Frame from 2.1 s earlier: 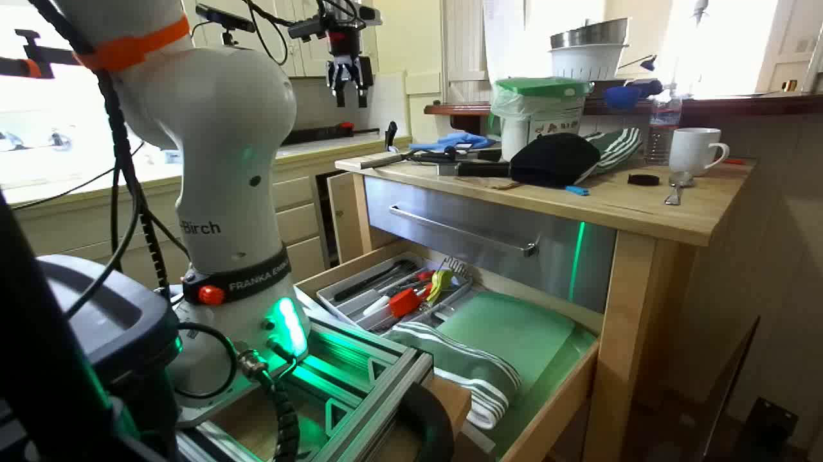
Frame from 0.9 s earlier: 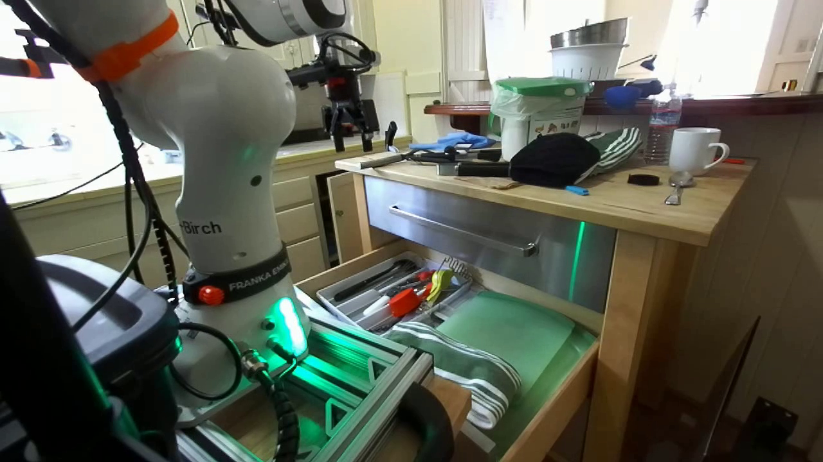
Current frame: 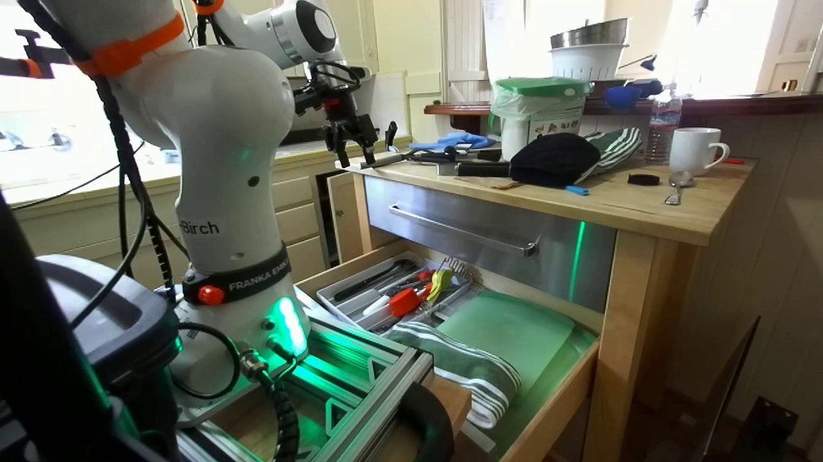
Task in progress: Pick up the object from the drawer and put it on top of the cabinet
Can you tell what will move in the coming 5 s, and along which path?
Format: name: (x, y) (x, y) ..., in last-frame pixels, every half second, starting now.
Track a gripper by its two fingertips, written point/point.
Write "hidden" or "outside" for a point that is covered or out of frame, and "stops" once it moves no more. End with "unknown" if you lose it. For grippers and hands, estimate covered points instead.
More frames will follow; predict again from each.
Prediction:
gripper: (372, 164)/(348, 168) (385, 208)/(365, 209) (385, 235)/(364, 237) (384, 246)/(361, 245) (381, 281)/(356, 274) (381, 279)/(357, 272) (382, 269)/(357, 262) (383, 269)/(359, 263) (388, 283)/(366, 277) (385, 311)/(367, 303) (393, 303)/(376, 294)

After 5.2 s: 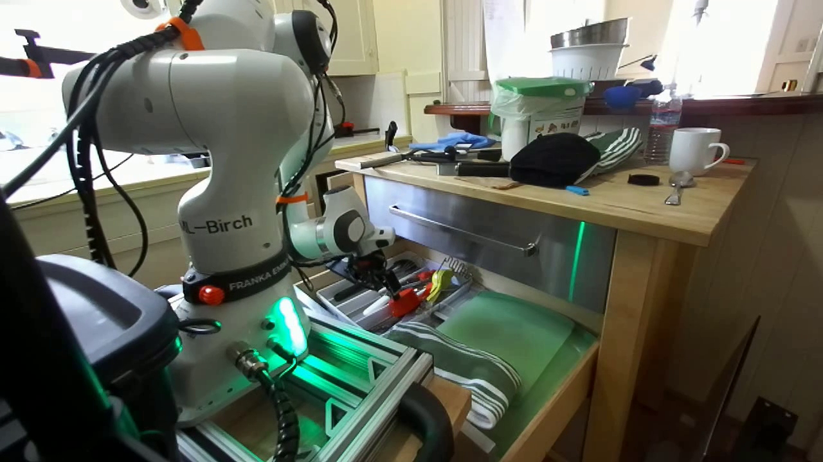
black-handled potato masher: (427, 302) (427, 302) (427, 302) (427, 302) (427, 302) (427, 302) (427, 302) (427, 301) (422, 298) (414, 293) (405, 293)
red measuring cup: (405, 302) (405, 302) (405, 302) (405, 302) (405, 302) (405, 302) (405, 302) (405, 301) (398, 296) (389, 289) (382, 290)
gripper: (395, 298)/(378, 290) (409, 292)/(393, 282) (415, 289)/(399, 279) (423, 278)/(406, 266) (430, 294)/(414, 283) (428, 301)/(413, 289) (432, 300)/(423, 291) (433, 299)/(430, 296) (433, 300)/(432, 298) (417, 296)/(416, 295) (402, 300)/(401, 299)

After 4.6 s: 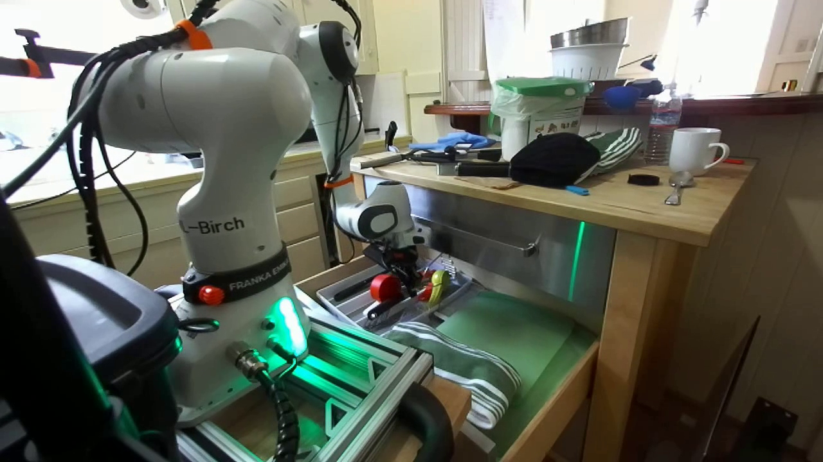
black-handled potato masher: (410, 291) (403, 293) (396, 288) (384, 281) (372, 269) (356, 245) (348, 221) (344, 199) (342, 177) (343, 157) (353, 128)
gripper: (412, 295)/(411, 295) (402, 301)/(400, 300) (398, 295)/(396, 294) (386, 292)/(384, 291) (375, 276)/(374, 275) (356, 254)/(354, 253) (348, 231)/(346, 230) (344, 206)/(342, 205) (341, 187)/(339, 186) (341, 167)/(340, 166) (347, 135)/(346, 134)

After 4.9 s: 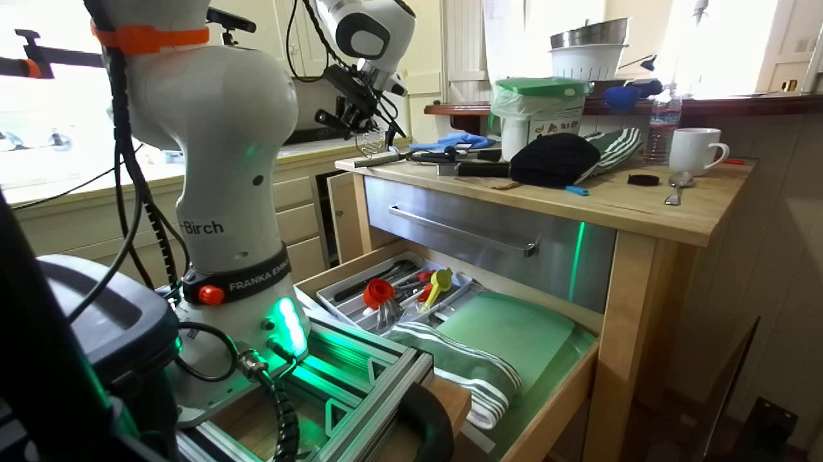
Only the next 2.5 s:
black-handled potato masher: (351, 131) (366, 112) (377, 120) (383, 119) (406, 125) (420, 131)
gripper: (346, 140)/(345, 138) (364, 121)/(363, 120) (378, 125)/(377, 124) (382, 122)/(380, 121) (409, 131)/(408, 130) (421, 138)/(420, 137)

